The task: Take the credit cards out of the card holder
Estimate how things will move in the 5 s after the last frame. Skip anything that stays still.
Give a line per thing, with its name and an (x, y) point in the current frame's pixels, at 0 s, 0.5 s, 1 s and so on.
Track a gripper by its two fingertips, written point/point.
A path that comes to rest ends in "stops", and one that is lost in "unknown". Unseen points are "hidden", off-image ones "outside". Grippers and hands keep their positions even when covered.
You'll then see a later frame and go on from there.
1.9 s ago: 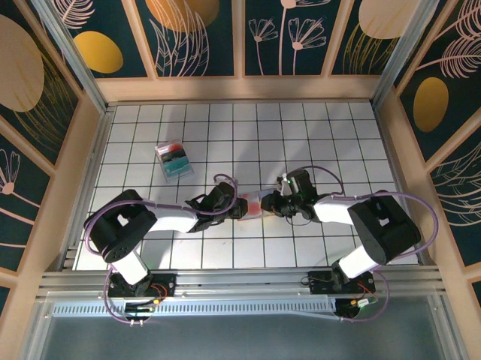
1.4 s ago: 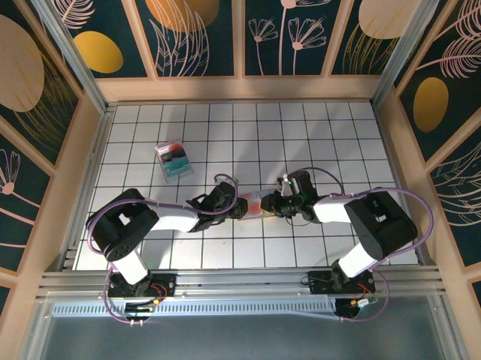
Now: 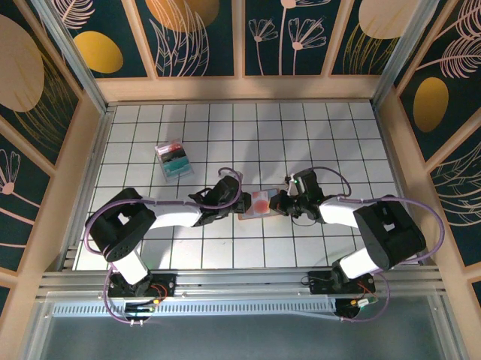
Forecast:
red and white credit card: (260, 203) (260, 202) (258, 202) (258, 202) (261, 200) (264, 198) (267, 193) (271, 184) (263, 186) (259, 189) (258, 185)
robot's left gripper: (241, 199)/(248, 199) (248, 200)/(254, 201) (249, 201)/(253, 201) (249, 200)/(252, 201) (248, 200)/(251, 200) (251, 199)/(253, 199) (247, 198)/(253, 199) (240, 173)/(260, 180) (247, 163)/(260, 179) (254, 177)/(256, 184) (253, 183)/(253, 183)
robot's right gripper: (269, 206)/(269, 206) (268, 205)/(268, 205) (264, 202)/(266, 203) (265, 201)/(265, 201) (270, 198)/(271, 198) (264, 199)/(267, 200) (273, 196)/(273, 196) (277, 187)/(277, 187) (267, 189)/(267, 189) (262, 191)/(262, 191) (262, 189)/(268, 183)

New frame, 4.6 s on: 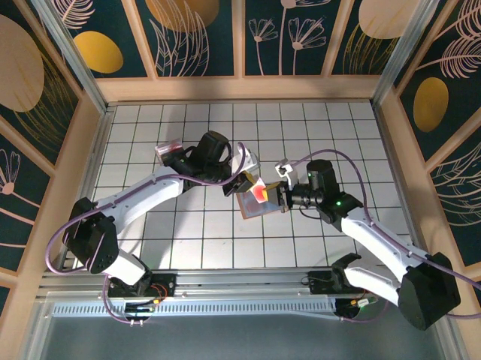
red and white credit card: (259, 190) (258, 183) (257, 177) (257, 174) (257, 173) (256, 176) (255, 181) (244, 173) (207, 150) (183, 142) (172, 145)
robot's left gripper: (253, 180)/(254, 184) (252, 181)/(252, 181) (246, 175)/(246, 175) (248, 175)/(248, 175) (240, 156)/(252, 172) (252, 152)/(262, 171) (252, 167)/(256, 178) (251, 174)/(251, 174) (204, 145)/(204, 145) (184, 145)/(185, 145) (171, 144)/(171, 144)
robot's right gripper: (262, 192)/(262, 192) (265, 185)/(272, 177) (269, 183)/(274, 174) (262, 180)/(262, 178) (262, 177)/(262, 177) (261, 183)/(261, 183) (260, 187)/(260, 187) (260, 186)/(265, 179) (275, 166)/(287, 161) (290, 160)/(304, 159) (297, 157)/(311, 157)

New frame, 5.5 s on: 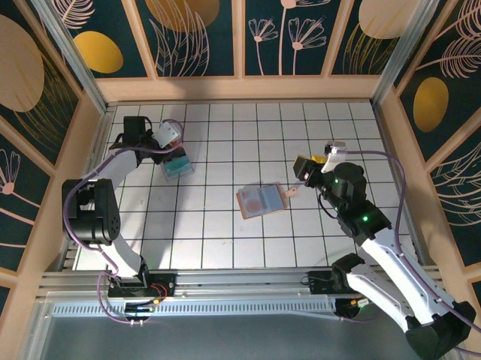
red and white credit card: (172, 145) (172, 148) (174, 148) (179, 150) (182, 151) (184, 151) (186, 151) (185, 151) (182, 150) hidden hidden
clear plastic card stand with cards: (174, 161) (174, 161) (175, 161) (181, 163) (184, 164) (187, 164) stops
robot's left gripper: (168, 144)/(168, 145) (171, 147)/(171, 147) (174, 148)/(174, 148) (180, 151)/(180, 151) (188, 152)/(188, 152) (186, 151)/(186, 151) (185, 150)/(186, 150) (183, 150)/(183, 150) (181, 145)/(185, 152) (177, 122)/(188, 133) (191, 144)/(214, 153)
robot's right gripper: (298, 157)/(312, 158) (299, 157)/(311, 158) (299, 157)/(311, 158) (298, 156)/(310, 157) (298, 156)/(310, 157) (297, 155)/(309, 156) (297, 156)/(308, 157) (297, 156)/(308, 157) (294, 157)/(305, 158) (296, 157)/(306, 158) (283, 179)/(293, 180)

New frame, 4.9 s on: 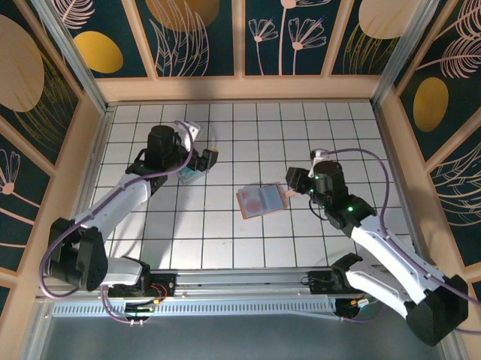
robot's left gripper: (194, 139)/(215, 151) (176, 166)/(199, 164) (170, 166)/(192, 160) (172, 166)/(194, 160) (178, 163)/(201, 158) (183, 169)/(208, 166) (184, 167)/(209, 164) (202, 171)/(229, 175) (209, 186)/(235, 192) (209, 193)/(234, 200) (210, 194)/(234, 201)
robot's right gripper: (290, 170)/(300, 172) (256, 204)/(269, 202) (245, 203)/(261, 199) (247, 204)/(262, 201) (246, 204)/(254, 204) (252, 201)/(262, 201) (262, 195)/(273, 196) (278, 199)/(288, 201) (289, 184)/(298, 187) (264, 189)/(268, 191) (257, 196)/(262, 198)

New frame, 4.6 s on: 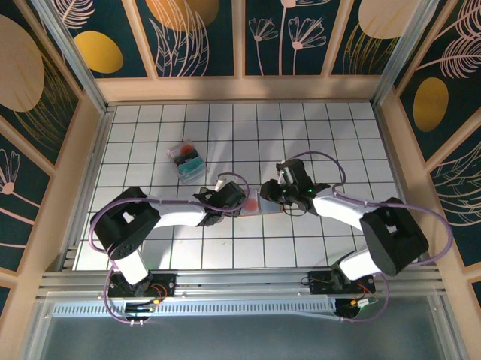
red and white credit card: (250, 202) (250, 202) (250, 202) (250, 202) (250, 202) (251, 202) (251, 201) (252, 201) (254, 201) (257, 200) (262, 195)
robot's right gripper: (261, 192)/(265, 193) (257, 198)/(261, 199) (255, 199)/(260, 200) (255, 198)/(259, 200) (255, 197)/(258, 198) (254, 196)/(257, 198) (253, 197)/(256, 199) (255, 199)/(256, 200) (258, 198)/(260, 199) (261, 198)/(261, 198) (269, 198)/(269, 198)

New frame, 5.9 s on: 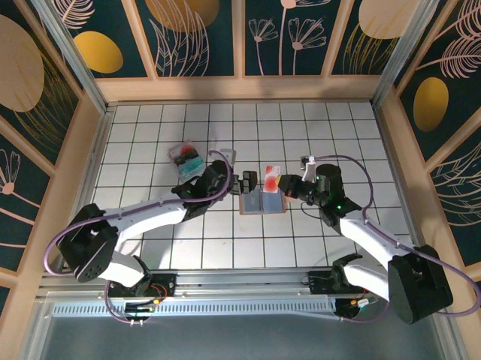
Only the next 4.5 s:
red and white credit card: (271, 179) (268, 174) (266, 170) (262, 168) (254, 165) (219, 152) hidden hidden hidden hidden
robot's left gripper: (226, 172)/(252, 174) (244, 168)/(259, 169) (257, 173)/(264, 174) (263, 172)/(263, 172) (251, 169)/(251, 169) (217, 159)/(217, 159) (195, 152)/(195, 152) (180, 148)/(180, 149) (175, 151)/(175, 151) (175, 154)/(175, 154)
robot's right gripper: (277, 180)/(277, 180) (274, 174)/(274, 174) (273, 171)/(273, 171) (273, 169)/(273, 169) (275, 172)/(279, 173) (285, 171)/(292, 174) (289, 169)/(305, 175) (296, 166)/(315, 175) (302, 162)/(323, 172) (304, 161)/(325, 172)

